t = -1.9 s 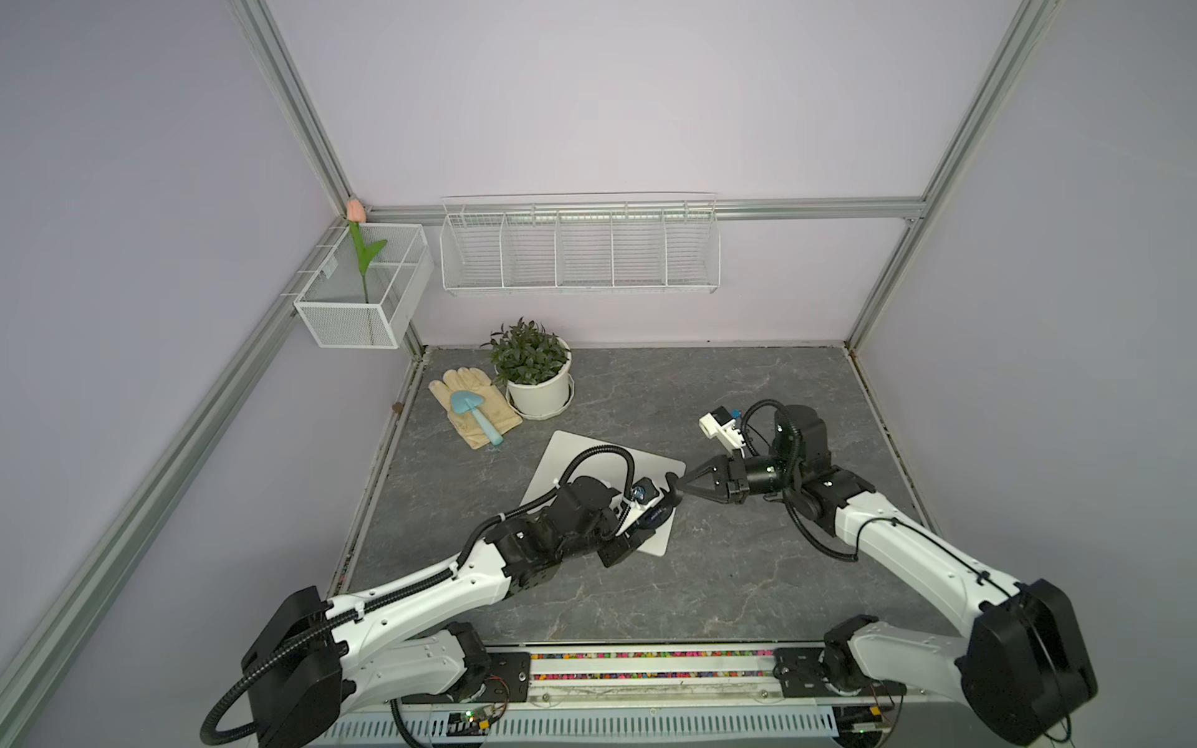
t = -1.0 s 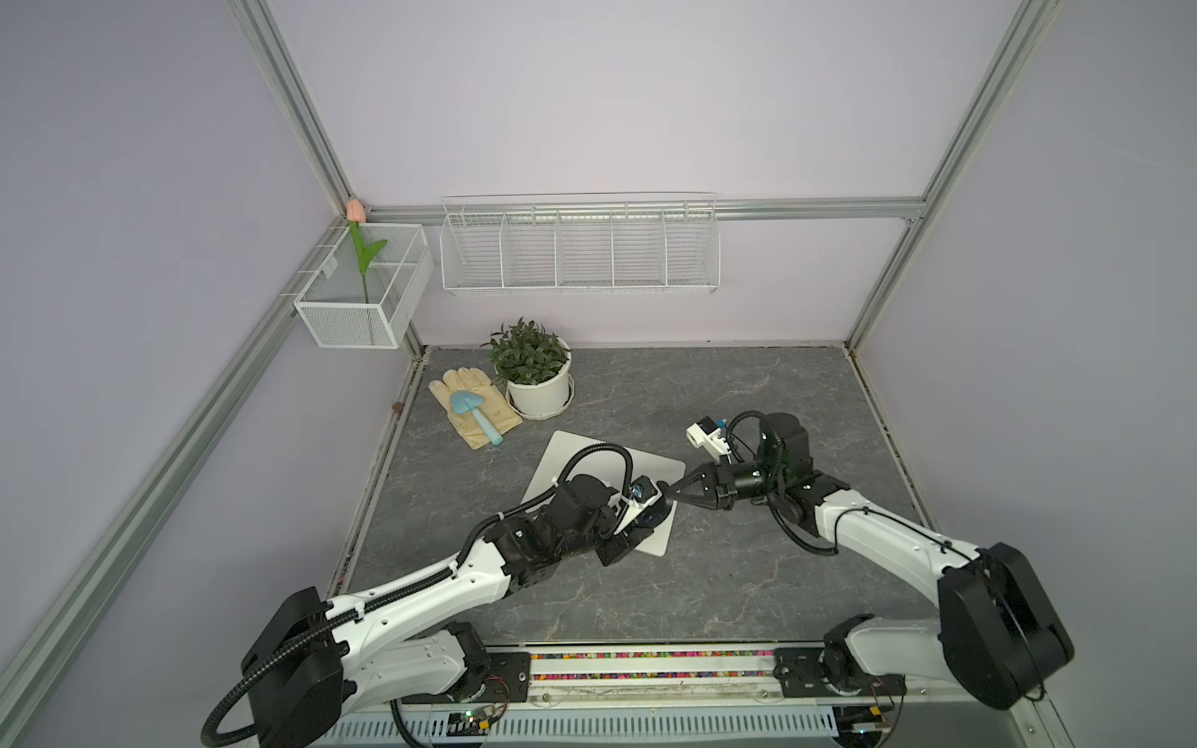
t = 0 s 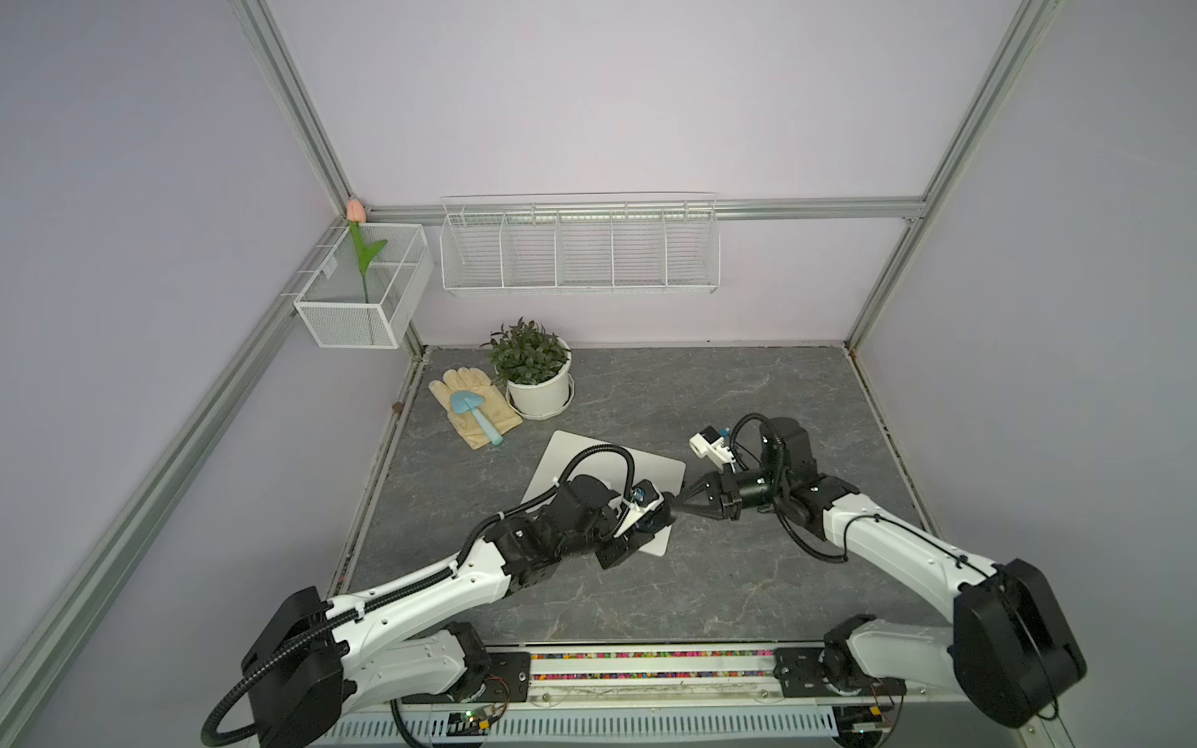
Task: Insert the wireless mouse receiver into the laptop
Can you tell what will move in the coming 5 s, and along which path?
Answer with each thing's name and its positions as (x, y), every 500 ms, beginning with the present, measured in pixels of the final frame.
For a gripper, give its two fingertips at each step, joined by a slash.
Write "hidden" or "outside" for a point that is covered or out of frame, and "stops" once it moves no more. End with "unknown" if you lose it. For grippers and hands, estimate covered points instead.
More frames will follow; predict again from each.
robot's left gripper: (635, 507)/(650, 534) (637, 512)/(651, 541) (637, 512)/(651, 541) (637, 514)/(651, 542) (638, 512)/(652, 540) (640, 503)/(655, 532) (640, 504)/(654, 533) (638, 500)/(653, 529) (639, 493)/(654, 521) (639, 486)/(656, 514) (641, 483)/(658, 509)
robot's right gripper: (672, 504)/(672, 505) (672, 503)/(673, 504) (671, 504)/(672, 506) (669, 503)/(672, 508) (675, 501)/(683, 508) (669, 514)/(683, 515) (667, 514)/(680, 516) (662, 512)/(674, 514) (655, 504)/(669, 506) (669, 466)/(677, 472) (666, 473)/(674, 480)

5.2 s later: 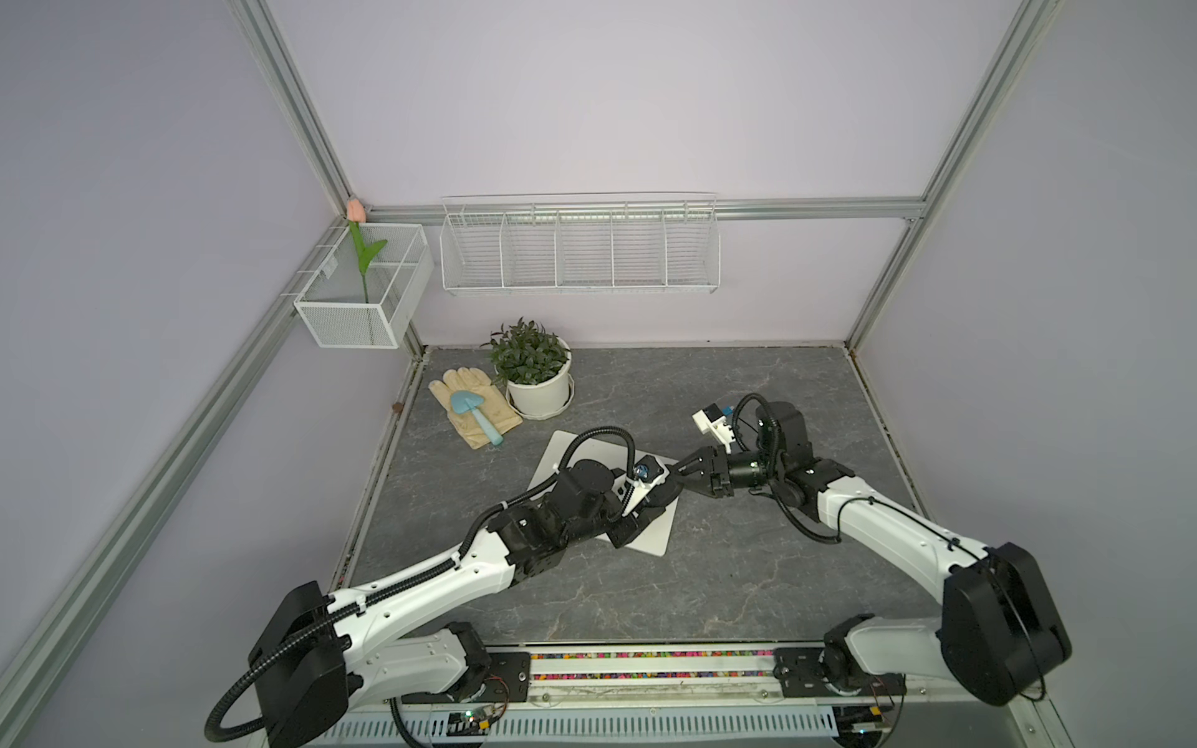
robot's right gripper: (665, 474)/(671, 481) (670, 462)/(674, 471) (689, 451)/(696, 451) (680, 439)/(682, 439) (665, 446)/(667, 446) (663, 454)/(665, 454) (688, 424)/(690, 424) (668, 456)/(670, 456) (703, 429)/(721, 432) (679, 454)/(689, 459) (665, 455)/(670, 458)

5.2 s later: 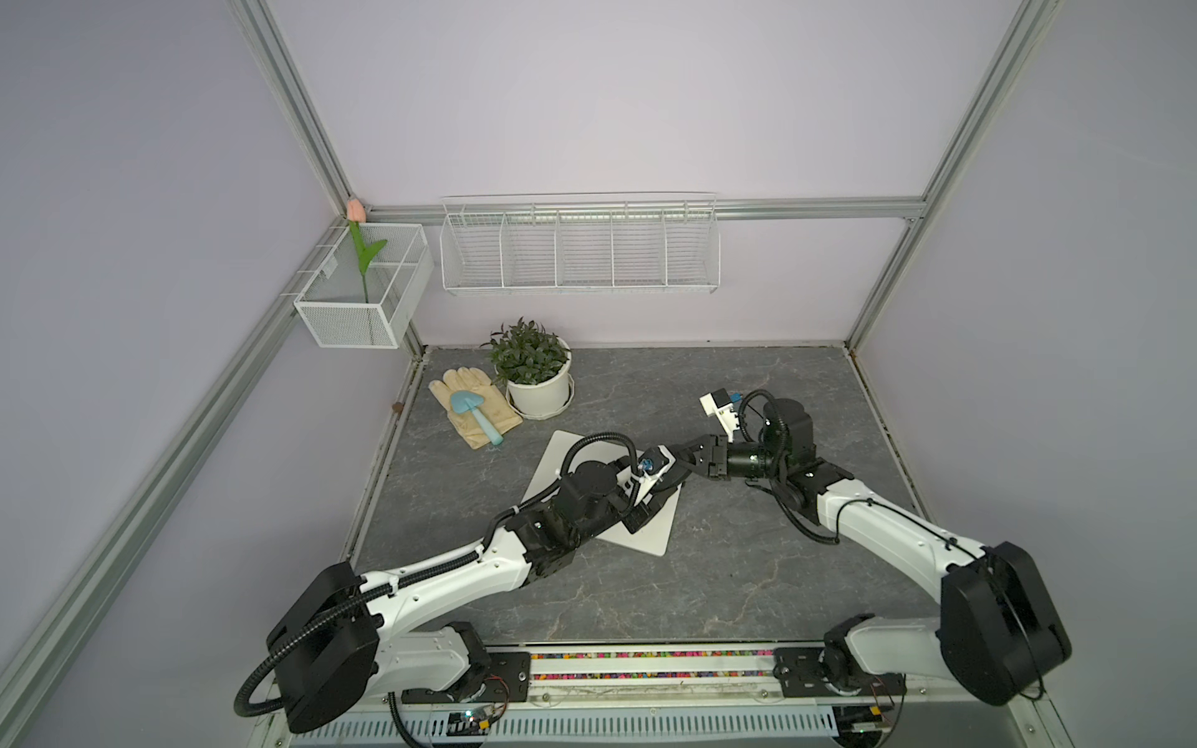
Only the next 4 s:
black wireless mouse: (673, 471) (671, 471) (703, 496) hidden hidden hidden (709, 511) stops
robot's left gripper: (653, 462)/(672, 487) (642, 452)/(677, 491) (567, 442)/(616, 463) (543, 450)/(593, 463) (541, 453)/(592, 466) (513, 454)/(568, 461) (448, 433)/(499, 418) (439, 464)/(486, 450) (450, 445)/(496, 436)
robot's right gripper: (665, 455)/(670, 458) (666, 455)/(671, 457) (678, 462)/(688, 450) (702, 505)/(705, 491) (698, 527)/(700, 500) (710, 546)/(716, 507) (751, 433)/(792, 417) (784, 458)/(824, 457) (781, 441)/(821, 441)

